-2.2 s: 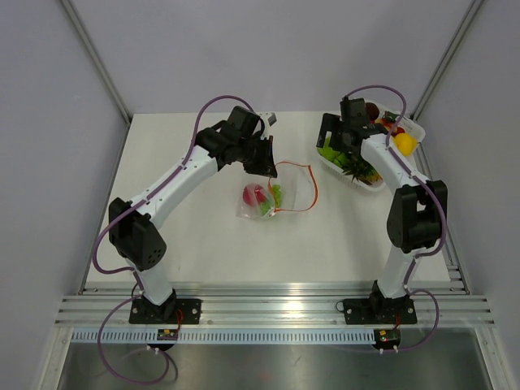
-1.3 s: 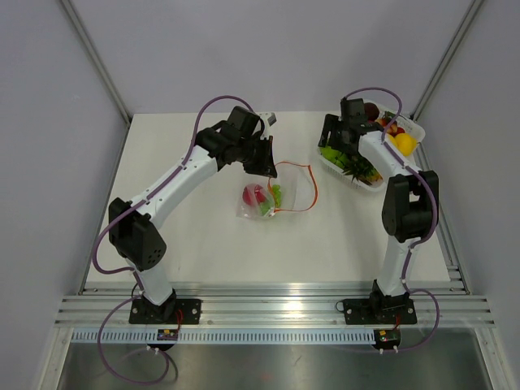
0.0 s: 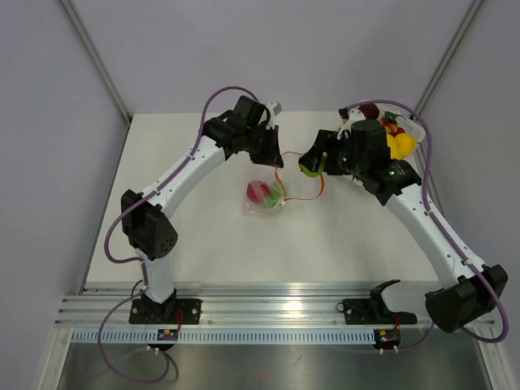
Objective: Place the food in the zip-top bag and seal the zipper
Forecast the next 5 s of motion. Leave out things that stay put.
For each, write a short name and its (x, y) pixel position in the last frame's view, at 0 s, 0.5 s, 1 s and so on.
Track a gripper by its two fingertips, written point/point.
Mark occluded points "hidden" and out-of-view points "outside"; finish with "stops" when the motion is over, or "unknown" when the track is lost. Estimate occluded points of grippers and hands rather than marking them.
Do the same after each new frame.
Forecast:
round green fruit: (310, 167) (295, 191) (293, 196) stops
long yellow mango: (387, 147) (387, 147) hidden hidden (384, 149) (379, 147) (349, 152) (304, 185) (293, 193) (286, 199) (284, 199)
robot's right gripper: (302, 160)/(322, 161) (290, 172)/(315, 174) (336, 149)/(361, 153) (366, 151)/(394, 150) (371, 150)/(396, 147) (372, 136)/(394, 135) (332, 145)/(353, 145) (292, 183)/(310, 181) (283, 187)/(306, 185) (314, 156)/(341, 156) (382, 147)/(407, 159)

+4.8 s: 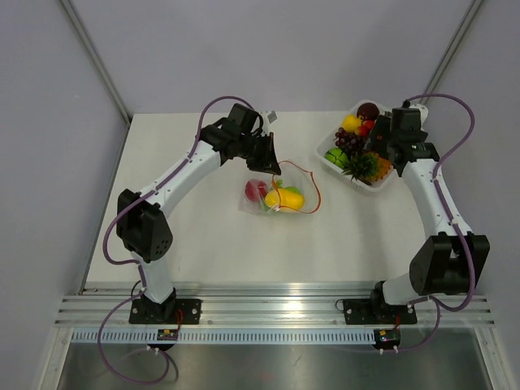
long yellow mango: (284, 199) (283, 200) (282, 200) (281, 201) (280, 202) (280, 202) (279, 200) (278, 199) (272, 196) stops
round yellow lemon: hidden hidden (401, 144) (400, 145) (397, 143) (346, 142) (311, 173) (290, 186) (299, 195) (301, 199) (300, 199)
robot's right gripper: (371, 145)/(398, 156) (387, 141)/(413, 151) (386, 138)/(412, 143) (393, 142)/(410, 144) (393, 138)/(411, 143) (338, 142)/(357, 141) (295, 193)/(310, 188) (283, 189)/(298, 186) (278, 181)/(301, 180) (286, 176)/(305, 175) (309, 193)/(324, 195)

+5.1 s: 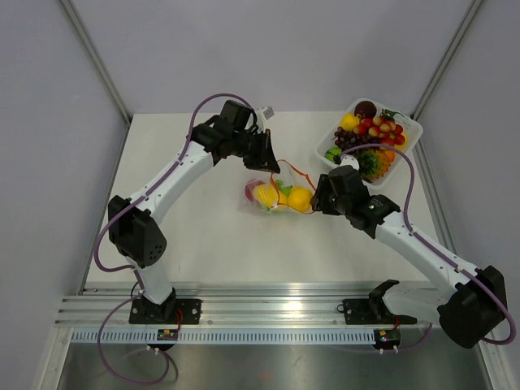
clear zip-top bag with orange zipper: (279, 190) (279, 190) (286, 182) (288, 194) (286, 188) (287, 193) (287, 193) (287, 193) (291, 188) (291, 188) (287, 187)
round green fruit: (286, 192) (286, 192) (294, 183) (293, 192) (288, 185) (290, 188) (290, 188) (290, 188) (296, 185) stops
long yellow mango: (270, 197) (270, 197) (275, 198) (285, 212) (278, 207) (281, 212) (281, 212) (281, 212) (282, 206) (281, 202) (278, 202)
round yellow lemon: (300, 199) (300, 199) (288, 189) (294, 192) (290, 191) (292, 194) (293, 195) (294, 195) (298, 192) stops
robot's left gripper: (279, 170)/(279, 170) (279, 170)/(279, 170) (278, 169)/(278, 169) (275, 175)/(275, 175) (278, 169)/(278, 169) (280, 177)/(280, 177) (280, 177)/(280, 177) (279, 177)/(279, 177) (289, 164)/(289, 164) (283, 157)/(291, 159) (238, 166)/(256, 179)
robot's right gripper: (312, 201)/(324, 202) (314, 206)/(318, 207) (309, 180)/(309, 180) (306, 193)/(306, 193) (307, 179)/(307, 179) (301, 191)/(310, 192) (302, 188)/(320, 189) (307, 184)/(327, 185) (320, 158)/(345, 156) (318, 179)/(318, 179) (311, 173)/(311, 173)

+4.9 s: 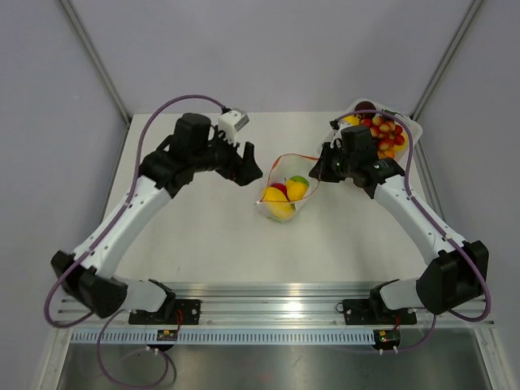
clear zip-top bag with orange zipper: (287, 187) (287, 187) (287, 187) (287, 187) (287, 187) (284, 186) (279, 189) (282, 203) (284, 207) stops
long yellow mango: (278, 202) (278, 202) (278, 202) (278, 202) (278, 202) (270, 202) (263, 199) (270, 207) (270, 211) stops
round yellow lemon: (296, 189) (296, 189) (296, 189) (296, 189) (296, 189) (289, 196) (284, 204) (290, 212) (290, 216) stops
robot's left gripper: (244, 161)/(263, 173) (236, 192)/(251, 206) (244, 198)/(259, 213) (254, 199)/(266, 210) (259, 203)/(267, 210) (260, 191)/(260, 191) (256, 179)/(256, 179) (263, 192)/(263, 192) (263, 194)/(263, 194) stops
robot's right gripper: (311, 173)/(311, 173) (308, 173)/(308, 173) (308, 172)/(308, 172) (308, 172)/(308, 172) (309, 172)/(309, 172) (308, 177)/(308, 177) (313, 185)/(329, 182) (276, 184)/(284, 165) (260, 187)/(262, 170) (255, 195)/(256, 186) (257, 191)/(257, 191)

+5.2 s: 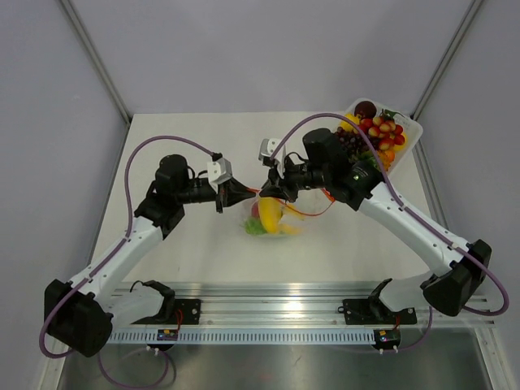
clear zip-top bag with orange zipper: (284, 210) (270, 203) (260, 210) (259, 229) (259, 231) (259, 230) (258, 230) (258, 228) (258, 227) (256, 224) (250, 213)
round green fruit: hidden hidden hidden (275, 219) (276, 221) (275, 220) (276, 219) (277, 217) (279, 216) (275, 221) (267, 227)
long yellow mango: (270, 214) (259, 204) (249, 210) (245, 230) (246, 233) (247, 233) (246, 233) (246, 231) (247, 231) (245, 231) (239, 223)
round yellow lemon: (291, 220) (279, 215) (272, 219) (273, 231) (274, 234) (273, 234) (272, 234) (272, 232) (274, 231) (273, 227) (268, 215)
robot's left gripper: (255, 192)/(255, 192) (238, 174)/(238, 174) (218, 160)/(218, 160) (211, 153)/(211, 153) (248, 184)/(255, 207) (265, 213)/(269, 231) (267, 221)/(267, 221) (260, 214)/(260, 214) (262, 214)/(262, 215) (259, 211)/(259, 211) (255, 194)/(255, 194)
robot's right gripper: (261, 191)/(261, 191) (275, 195)/(275, 195) (288, 211)/(288, 211) (297, 224)/(297, 224) (294, 222)/(294, 222) (292, 220)/(292, 220) (292, 218)/(292, 218) (296, 216)/(296, 216) (299, 217)/(299, 217) (308, 209)/(335, 194) (323, 193)/(355, 188)

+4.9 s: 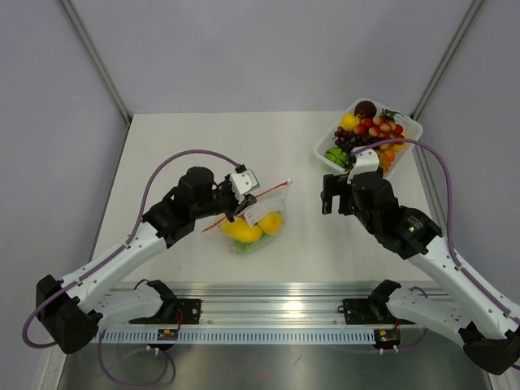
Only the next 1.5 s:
clear zip-top bag with orange zipper: (253, 219) (234, 166) (233, 175) (232, 175)
round green fruit: (267, 227) hidden (238, 159) (238, 159)
long yellow mango: (241, 230) (224, 177) (219, 182) (219, 183)
round yellow lemon: (271, 222) (250, 164) (242, 171) (241, 172)
robot's left gripper: (256, 199)/(256, 200) (239, 149)/(240, 150) (239, 141)/(259, 164) (226, 173)/(249, 188)

